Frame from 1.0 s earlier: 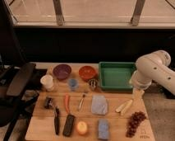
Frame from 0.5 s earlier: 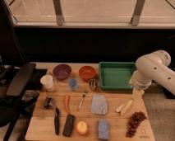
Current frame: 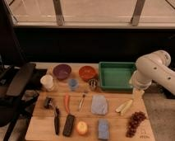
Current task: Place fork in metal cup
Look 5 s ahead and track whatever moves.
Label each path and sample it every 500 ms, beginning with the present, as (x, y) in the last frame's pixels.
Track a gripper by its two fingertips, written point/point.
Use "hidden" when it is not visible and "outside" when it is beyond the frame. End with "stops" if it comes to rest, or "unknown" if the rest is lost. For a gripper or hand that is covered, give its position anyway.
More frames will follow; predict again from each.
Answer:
robot's right gripper: (134, 100)/(130, 84) (134, 100)/(130, 84) (134, 100)/(130, 84) (130, 95)/(122, 79) (115, 94)/(103, 80) (115, 95)/(103, 82) (102, 96)/(89, 85) (88, 98)/(75, 90) (87, 99)/(73, 91) (83, 99)/(69, 93) (83, 101)/(70, 95)

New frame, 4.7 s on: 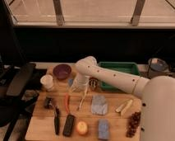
small metal fork: (82, 101) (82, 101) (82, 101) (82, 101) (80, 100) (79, 93) (82, 79) (91, 71) (97, 74) (96, 78) (96, 80)
robot's right gripper: (83, 99)/(69, 93) (85, 103)/(72, 97) (84, 104)/(77, 100) (81, 103)/(80, 102) (81, 103)/(80, 102) (79, 94)/(78, 94) (81, 79)/(80, 78) (94, 70)/(93, 69) (97, 75)/(97, 74) (97, 79)/(96, 78) (99, 84)/(92, 77)

